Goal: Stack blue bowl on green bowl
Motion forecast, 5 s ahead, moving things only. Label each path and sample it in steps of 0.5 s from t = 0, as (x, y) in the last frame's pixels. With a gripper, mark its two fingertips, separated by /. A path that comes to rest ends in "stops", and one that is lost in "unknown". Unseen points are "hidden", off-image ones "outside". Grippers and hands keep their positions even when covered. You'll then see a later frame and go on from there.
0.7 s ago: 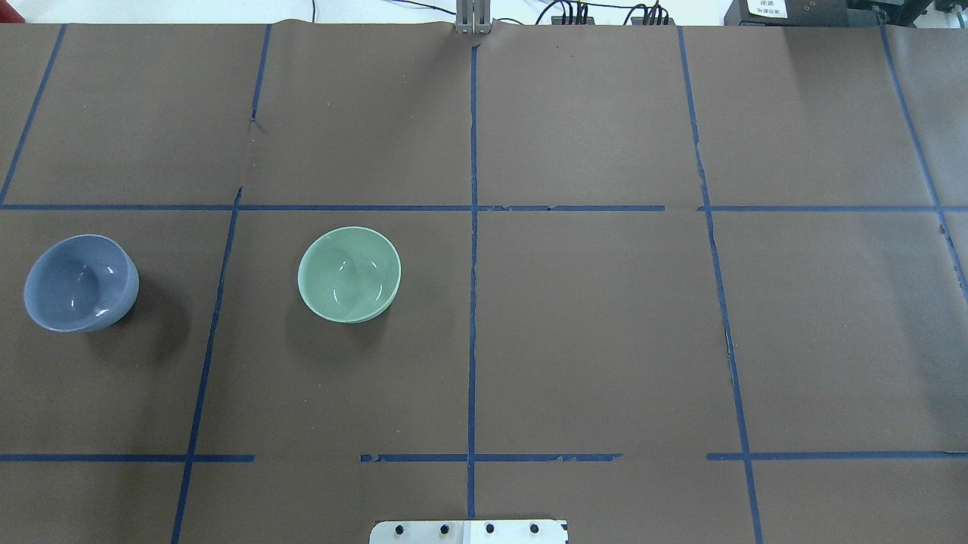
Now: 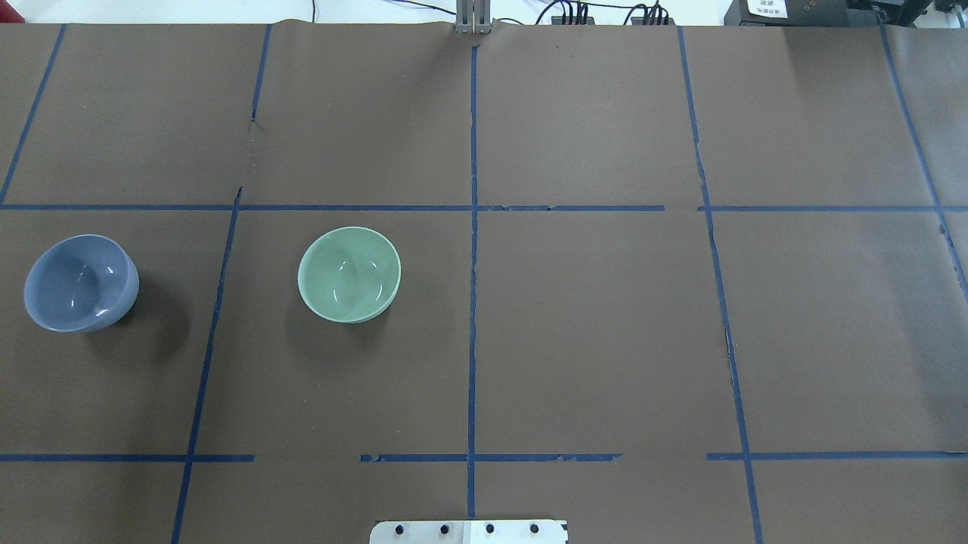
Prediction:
blue bowl: (82, 284) (82, 284) (82, 284) (82, 284) (82, 284) (82, 284) (91, 275) (122, 254) (248, 236) (325, 234) (337, 253)
black robot gripper: outside outside outside (14, 259)/(0, 271) (41, 272)/(0, 290) (48, 285)/(5, 304) (44, 277)/(31, 281) (73, 259)/(62, 262) (201, 249)/(191, 253) (284, 245)/(265, 254) (308, 248)/(265, 269)

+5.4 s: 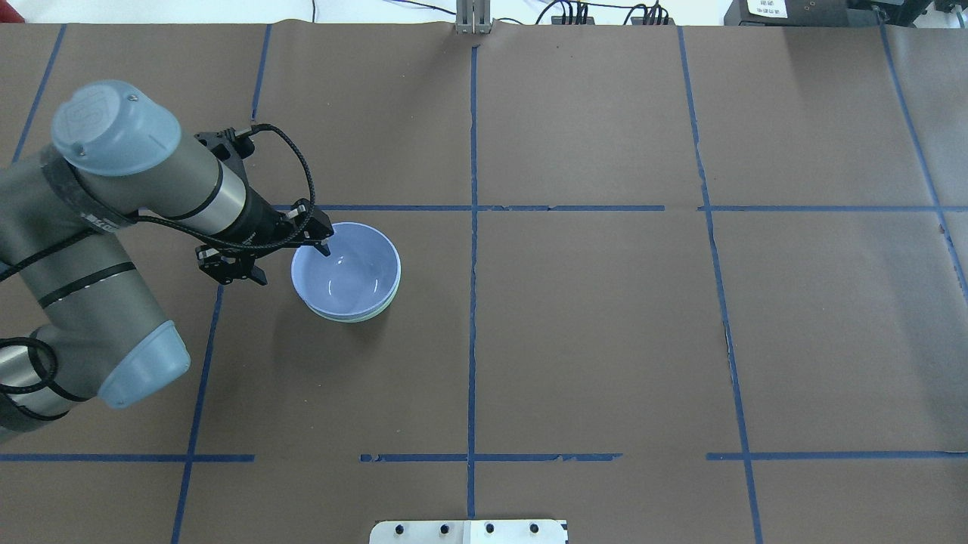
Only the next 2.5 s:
black robot gripper: (328, 251)/(265, 281) (198, 222)/(132, 237) outside outside outside outside

